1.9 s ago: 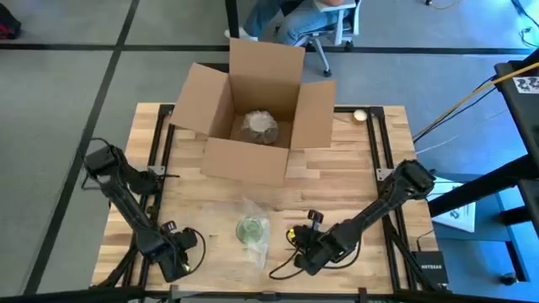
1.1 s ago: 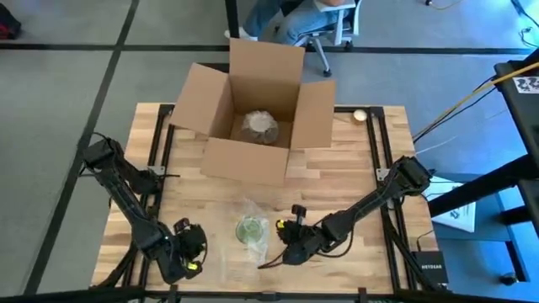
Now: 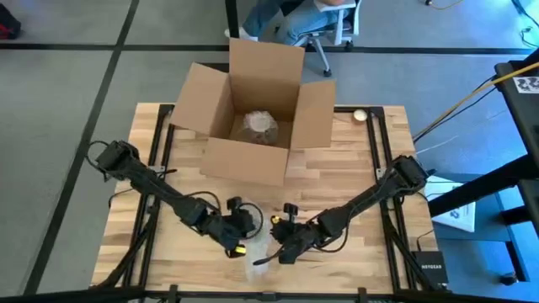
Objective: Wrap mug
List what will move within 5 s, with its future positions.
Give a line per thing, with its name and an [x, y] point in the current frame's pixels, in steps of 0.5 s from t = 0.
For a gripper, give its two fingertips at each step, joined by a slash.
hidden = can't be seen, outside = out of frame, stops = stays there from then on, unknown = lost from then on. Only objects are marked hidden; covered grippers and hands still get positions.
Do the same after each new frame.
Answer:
left gripper: [255, 229]/[252, 225] [258, 230]/[255, 226] [255, 230]/[253, 226] [253, 233]/[251, 230] [250, 236]/[249, 233] [250, 237]/[249, 234] [253, 235]/[252, 231] [255, 234]/[253, 230] [246, 232]/[245, 230] [238, 220]/[236, 217] [251, 231]/[250, 227]
right gripper: [269, 233]/[272, 229] [262, 234]/[264, 228] [253, 232]/[254, 227] stops

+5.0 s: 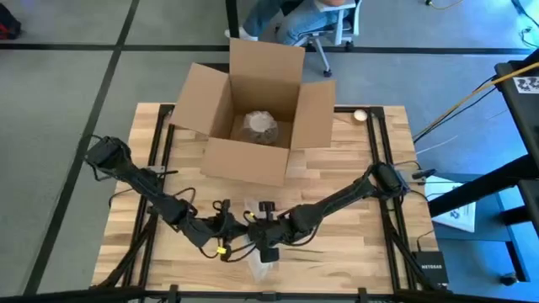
clear bubble wrap sheet: [258, 239] [261, 238] [264, 238] [265, 237] [266, 236] [266, 233] [266, 231] [264, 231] [267, 230] [267, 231] [266, 222]
left gripper: [251, 231]/[250, 227] [254, 233]/[253, 229] [255, 233]/[254, 230] [255, 233]/[254, 230] [256, 232]/[255, 229] [259, 230]/[258, 227] [261, 228]/[261, 224] [262, 227]/[261, 224] [264, 229]/[263, 226] [260, 237]/[261, 230] [260, 232]/[257, 222]
right gripper: [249, 233]/[250, 228] [251, 234]/[251, 229] [253, 236]/[252, 230] [254, 237]/[253, 230] [255, 238]/[254, 231] [256, 241]/[256, 232] [257, 243]/[258, 232] [254, 236]/[256, 224] [259, 242]/[259, 230] [257, 238]/[258, 231] [255, 234]/[257, 228]

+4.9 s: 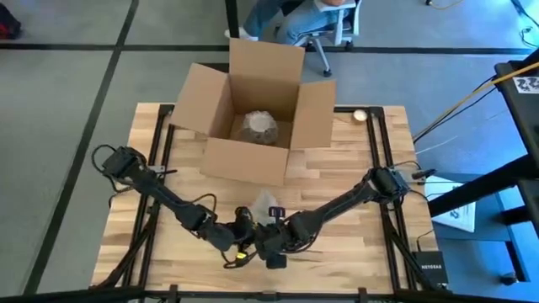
clear bubble wrap sheet: [265, 223] [267, 217] [272, 214] [274, 215] [275, 220] stops
left gripper: [262, 235]/[259, 224] [253, 221]/[249, 215] [262, 209]/[258, 204] [261, 219]/[258, 211] [260, 227]/[258, 221] [260, 223]/[258, 218] [261, 219]/[259, 214] [261, 218]/[259, 214] [260, 218]/[259, 215] stops
right gripper: [255, 235]/[257, 229] [254, 231]/[256, 226] [253, 229]/[256, 224] [256, 228]/[257, 223] [256, 226]/[256, 220] [256, 228]/[255, 221] [257, 229]/[255, 222] [259, 227]/[257, 218] [263, 226]/[260, 216] [273, 220]/[272, 210] [275, 224]/[274, 215]

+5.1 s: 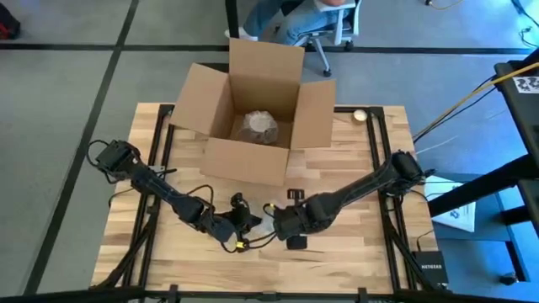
clear bubble wrap sheet: [275, 220] [275, 221] [270, 221] [267, 221] [262, 221] [264, 221] [266, 221] [267, 221] [268, 221] stops
left gripper: [263, 221]/[261, 219] [264, 226]/[262, 224] [264, 226]/[261, 223] [261, 227]/[258, 223] [255, 231]/[252, 227] [255, 226]/[252, 222] [256, 225]/[253, 221] [258, 226]/[256, 223] [259, 227]/[258, 224] stops
right gripper: [275, 225]/[274, 217] [269, 225]/[269, 219] [267, 221]/[266, 215] [259, 224]/[258, 219] [256, 224]/[255, 219] [256, 224]/[255, 219] [256, 225]/[254, 220] [255, 226]/[254, 221] stops

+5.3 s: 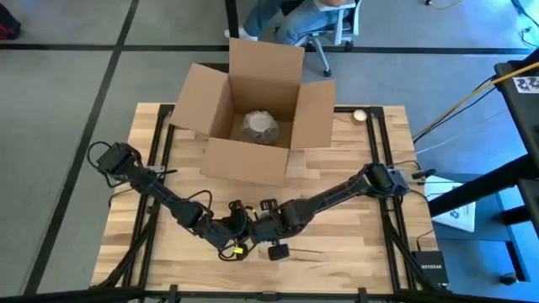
right gripper: [255, 230]/[253, 225] [255, 230]/[253, 225] [255, 230]/[253, 225] [257, 230]/[254, 221] [257, 231]/[254, 219] [260, 231]/[257, 218] [267, 233]/[265, 219] [273, 235]/[273, 220] [285, 231]/[284, 216] [295, 232]/[298, 221] [287, 232]/[289, 228]

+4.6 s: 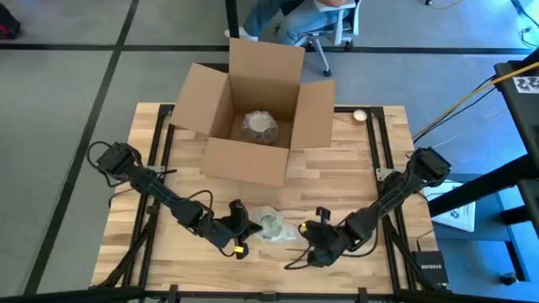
right gripper: [297, 233]/[302, 223] [284, 232]/[286, 229] [280, 227]/[281, 224] [277, 222]/[277, 218] [267, 225]/[267, 221] [262, 226]/[262, 222] [259, 226]/[258, 222] [257, 226]/[256, 221] [258, 225]/[257, 219] [259, 224]/[258, 217] [278, 228]/[276, 217]

